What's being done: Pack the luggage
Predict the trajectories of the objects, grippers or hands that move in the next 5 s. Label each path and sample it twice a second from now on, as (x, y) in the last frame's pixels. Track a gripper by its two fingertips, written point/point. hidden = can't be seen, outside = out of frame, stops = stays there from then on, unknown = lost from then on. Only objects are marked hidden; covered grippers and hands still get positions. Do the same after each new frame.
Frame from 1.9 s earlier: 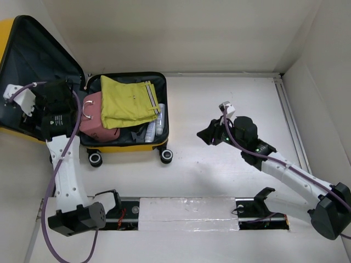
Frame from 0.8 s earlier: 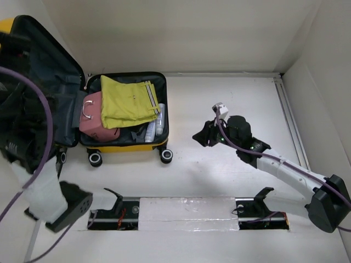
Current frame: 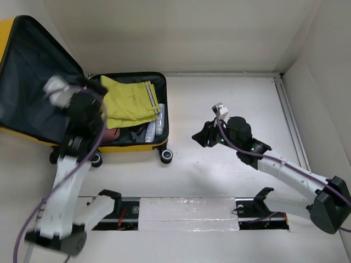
yellow Pikachu suitcase: (81, 96) (81, 96) (81, 96) (81, 96) (86, 94) (98, 93) (130, 105) (130, 105) (130, 105) (149, 105) (177, 113)
robot's left gripper: (81, 98)/(96, 80) (52, 138)/(61, 117) (37, 137)/(45, 117) (29, 137)/(34, 119) (30, 127)/(31, 125) (67, 118)/(70, 116) (132, 117)/(146, 129) (95, 75)/(103, 69) (69, 94)/(72, 91) (103, 118)/(104, 116) (156, 154)/(161, 151)
robot's right gripper: (192, 136)/(196, 134) (192, 137)/(196, 135) (190, 139)/(194, 136) (190, 138)/(195, 136) (190, 138)/(195, 136) (189, 135)/(194, 133) (191, 126)/(196, 125) (203, 119)/(203, 119) (195, 115)/(195, 115) (194, 110)/(194, 110) (223, 83)/(225, 83)

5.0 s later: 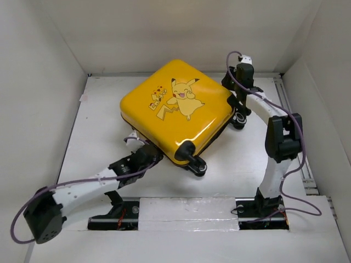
yellow Pikachu suitcase: (178, 113) (179, 112) (179, 112) (182, 107) (187, 109) (188, 110) (188, 110) (188, 110) (177, 103) (173, 101) (173, 101)
robot's left gripper: (154, 154)/(160, 150) (125, 85)/(135, 74) (113, 95)/(120, 87) (126, 129)/(132, 120) (146, 151)/(154, 145) (142, 146)/(146, 143) (141, 73)/(153, 64) (120, 77)/(127, 69) (129, 106)/(136, 97) (103, 77)/(109, 66) (189, 133)/(191, 134)
robot's right gripper: (222, 81)/(226, 82) (246, 90)/(246, 90) (230, 123)/(230, 123) (219, 93)/(219, 93) (207, 63)/(213, 64) (214, 124)/(214, 124) (233, 132)/(233, 132) (231, 132)/(231, 132) (219, 114)/(219, 114) (217, 108)/(217, 108) (219, 126)/(219, 126)

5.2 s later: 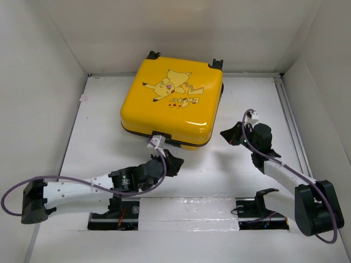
yellow Pikachu suitcase: (173, 101) (172, 101) (172, 100) (172, 100) (172, 100) (171, 99) (171, 98) (171, 98) (172, 99) (175, 104) (182, 108)
robot's left gripper: (182, 159)/(183, 159) (165, 150)/(167, 149) (162, 138)/(164, 137) (162, 142)/(165, 142) (167, 152)/(169, 151) (178, 144)/(180, 143) (181, 144)/(184, 144) (156, 139)/(171, 136) (109, 108)/(122, 92) (115, 106)/(128, 92) (127, 105)/(139, 94)
robot's right gripper: (220, 132)/(220, 132) (211, 137)/(214, 135) (205, 137)/(209, 133) (205, 135)/(206, 134) (204, 133)/(206, 132) (203, 135)/(203, 135) (195, 150)/(195, 150) (182, 148)/(182, 148) (187, 151)/(187, 151) (192, 159)/(192, 159) (175, 157)/(175, 157)

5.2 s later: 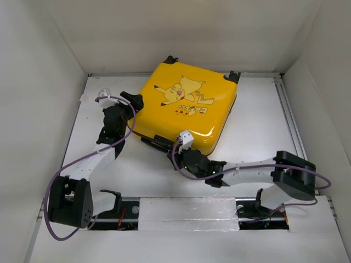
yellow Pikachu suitcase: (184, 108) (196, 112) (197, 113) (195, 111) (187, 106) (185, 103) (189, 102) (189, 101) (189, 101) (189, 101) (186, 103)
robot's left gripper: (129, 106)/(142, 96) (148, 119)/(162, 115) (136, 107)/(149, 98) (136, 119)/(146, 109) (134, 134)/(140, 129) (142, 138)/(149, 134) (142, 127)/(155, 119) (118, 84)/(126, 69) (136, 91)/(139, 76) (137, 81)/(137, 72) (130, 74)/(132, 64)
robot's right gripper: (166, 156)/(166, 156) (128, 167)/(128, 167) (169, 150)/(171, 147) (261, 107)/(261, 107) (228, 98)/(228, 98) (220, 79)/(225, 80) (217, 84)/(224, 84) (213, 108)/(218, 107) (213, 123)/(219, 121) (212, 130)/(219, 128) (217, 126)/(231, 124)

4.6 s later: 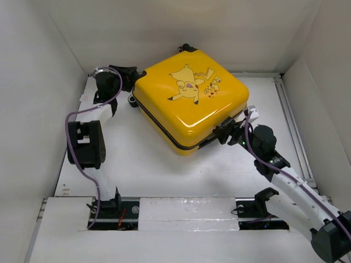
robot's left gripper: (135, 77)/(136, 68) (130, 76)/(132, 66) (130, 86)/(131, 76) (129, 75)/(130, 65) (128, 95)/(129, 85) (119, 97)/(125, 80) (143, 86)/(144, 85) (176, 159)/(178, 160) (181, 159)/(182, 159) stops
robot's right gripper: (213, 129)/(221, 127) (219, 124)/(233, 122) (232, 120)/(232, 120) (224, 126)/(235, 128) (224, 129)/(231, 130) (222, 135)/(224, 135) (214, 139)/(215, 139) (224, 140)/(224, 140) (228, 130)/(232, 130) (224, 132)/(228, 130) (229, 131)/(233, 130)

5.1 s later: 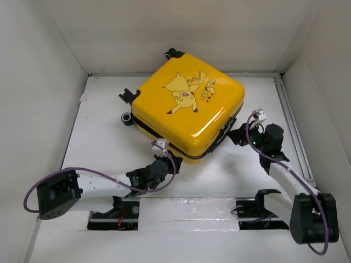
yellow Pikachu suitcase: (185, 107) (185, 107) (183, 106) (179, 104) (179, 103) (179, 103) (180, 100) (187, 101) (188, 101) (189, 104) (189, 104)
robot's left gripper: (181, 157)/(182, 157) (180, 156)/(182, 157) (179, 156)/(181, 156) (177, 154)/(178, 154) (174, 150)/(175, 150) (170, 147)/(171, 147) (169, 144)/(171, 144) (170, 140)/(171, 140) (124, 113)/(136, 100) (131, 92)/(134, 76) (135, 84)/(134, 75)
robot's right gripper: (227, 132)/(231, 131) (223, 134)/(227, 132) (219, 128)/(224, 126) (213, 131)/(218, 128) (215, 131)/(215, 131) (216, 134)/(216, 134) (200, 148)/(200, 148) (180, 155)/(180, 155) (179, 156)/(179, 156) (176, 160)/(176, 160) (175, 160)/(175, 160)

